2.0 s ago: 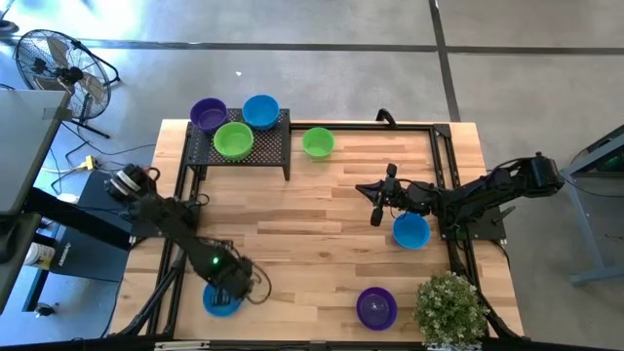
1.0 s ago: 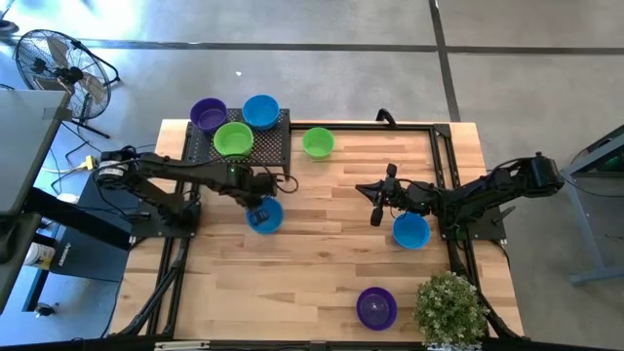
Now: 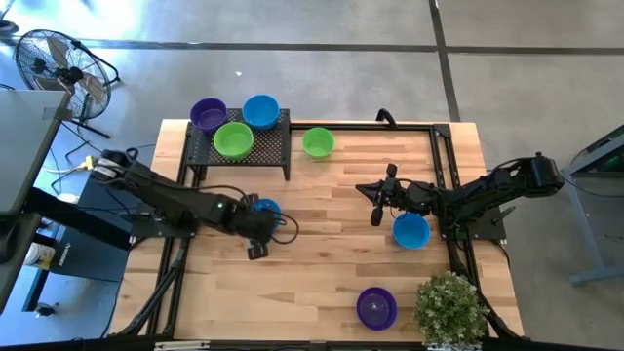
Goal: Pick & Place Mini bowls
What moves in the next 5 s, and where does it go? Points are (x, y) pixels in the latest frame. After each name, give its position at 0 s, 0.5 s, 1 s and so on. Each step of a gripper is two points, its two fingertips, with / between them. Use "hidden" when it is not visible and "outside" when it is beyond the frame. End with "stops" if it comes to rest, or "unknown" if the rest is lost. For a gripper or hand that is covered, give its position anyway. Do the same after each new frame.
blue mini bowl: (263, 215) (263, 215) (261, 215) (270, 180) (261, 110) (251, 101) (255, 107) stops
robot's left gripper: (269, 225)/(270, 229) (265, 227)/(267, 238) (264, 232)/(264, 234) (275, 203)/(275, 203) (266, 127)/(266, 127) (262, 114)/(262, 114) (266, 116)/(266, 116) (267, 120)/(267, 120) (262, 117)/(265, 122) (260, 113)/(263, 120) (268, 114)/(268, 115)

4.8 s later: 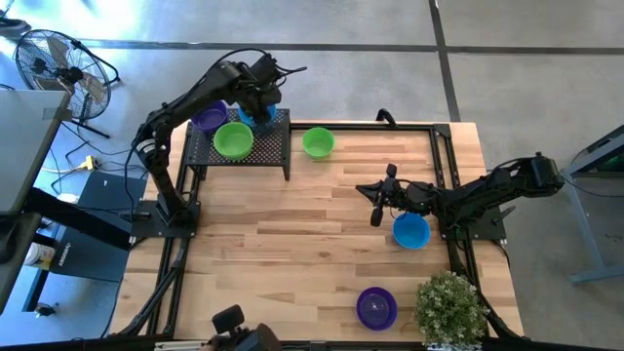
green mini bowl: (318, 142) (318, 142) (318, 142) (318, 142) (318, 142) (317, 145) (316, 147) (315, 150) (312, 178) (306, 204) (298, 211)
robot's left gripper: (262, 115)/(265, 120) (286, 124)/(286, 124) (297, 175)/(297, 175) (280, 193)/(280, 193) (275, 198)/(275, 198) (275, 204)/(275, 204) stops
robot's right gripper: (356, 188)/(356, 188) (356, 188)/(356, 188) (356, 188)/(356, 188) (353, 178)/(353, 178) (336, 153)/(341, 151) (333, 141)/(339, 140) (331, 143)/(335, 142) (328, 146)/(328, 146) (338, 157)/(338, 157) (318, 192)/(318, 192) (308, 199)/(308, 199)

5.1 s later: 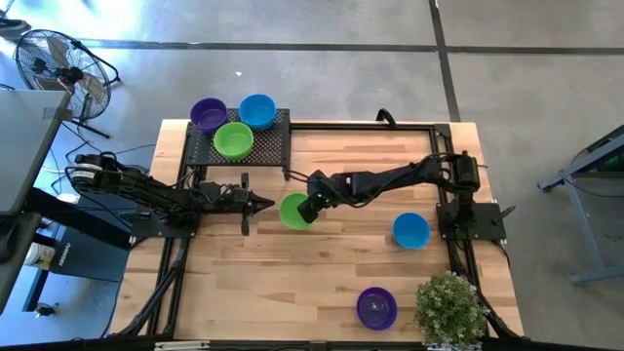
green mini bowl: (297, 212) (295, 214) (297, 213) (297, 213) (297, 213) (296, 211) (290, 196) (262, 162) (242, 143) (238, 141) (235, 140)
robot's left gripper: (275, 204)/(275, 204) (275, 204)/(275, 204) (277, 205)/(277, 205) (280, 210)/(280, 210) (290, 221)/(290, 230) (295, 223)/(295, 233) (290, 222)/(290, 223) (273, 180)/(273, 180) (243, 140)/(243, 140) (241, 147)/(241, 147) (243, 150)/(243, 151)
robot's right gripper: (308, 200)/(308, 200) (307, 199)/(310, 196) (312, 203)/(312, 202) (338, 193)/(338, 193) (344, 193)/(344, 193) stops

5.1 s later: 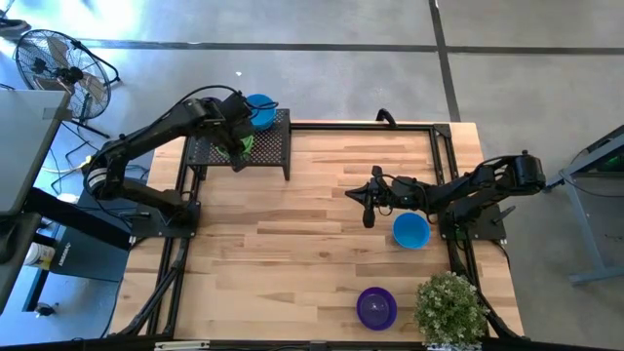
robot's left gripper: (242, 150)/(243, 152) (240, 144)/(244, 151) (237, 142)/(244, 154) (237, 141)/(242, 152) (242, 148)/(243, 149) (240, 154)/(240, 155) (239, 144)/(242, 153) (282, 163)/(282, 165) (292, 189)/(292, 190) (289, 195)/(289, 196) (288, 202)/(288, 202)
robot's right gripper: (346, 193)/(346, 193) (346, 193)/(346, 193) (346, 193)/(346, 193) (346, 193)/(346, 193) (346, 193)/(346, 193) (346, 193)/(346, 193) (346, 193)/(346, 193) (346, 193)/(346, 193) (350, 194)/(350, 194) (378, 214)/(378, 214) (394, 248)/(399, 242)

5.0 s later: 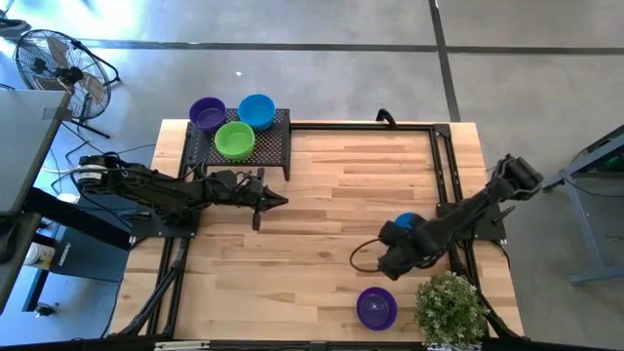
blue mini bowl: (410, 230) (408, 229) (384, 221) (326, 215) (307, 214) (305, 214) (304, 214) (304, 214) (302, 211) (298, 201) (294, 186)
robot's left gripper: (288, 202)/(288, 202) (288, 202)/(288, 202) (288, 200)/(288, 200) (288, 200)/(288, 200) (288, 200)/(288, 201) (288, 205)/(288, 205) (288, 215)/(288, 216) (296, 227)/(295, 233) (297, 223)/(296, 231) (299, 222)/(299, 223) (296, 208)/(296, 209)
robot's right gripper: (394, 248)/(399, 242) (395, 246)/(401, 240) (378, 240)/(378, 239) (321, 231)/(321, 231) (308, 235)/(308, 233) (318, 224)/(318, 219) (339, 205)/(339, 204) (347, 203)/(347, 203) stops

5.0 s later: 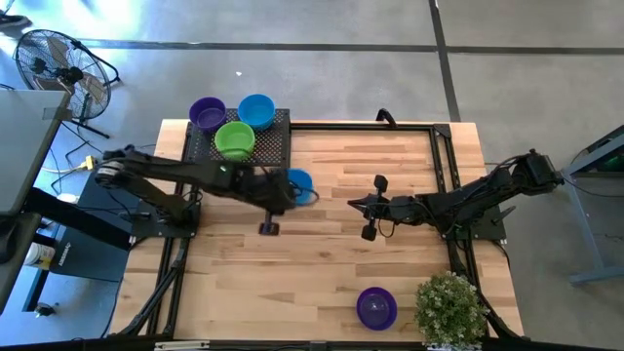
blue mini bowl: (294, 186) (270, 124) (253, 98) (253, 104) (254, 107) stops
robot's left gripper: (296, 208)/(296, 209) (276, 144)/(276, 144) (264, 113)/(264, 113) (265, 117)/(265, 117) (260, 115)/(262, 120) (261, 110)/(264, 116) (263, 113)/(263, 114) (279, 129)/(279, 129) (287, 181)/(287, 181) (283, 190)/(283, 190) (283, 191)/(283, 191)
robot's right gripper: (348, 203)/(348, 203) (348, 203)/(348, 203) (348, 203)/(348, 203) (348, 203)/(348, 203) (348, 203)/(348, 203) (348, 203)/(348, 203) (348, 203)/(348, 203) (348, 203)/(348, 203) (348, 204)/(349, 203) (363, 229)/(364, 223) (379, 278)/(381, 268)

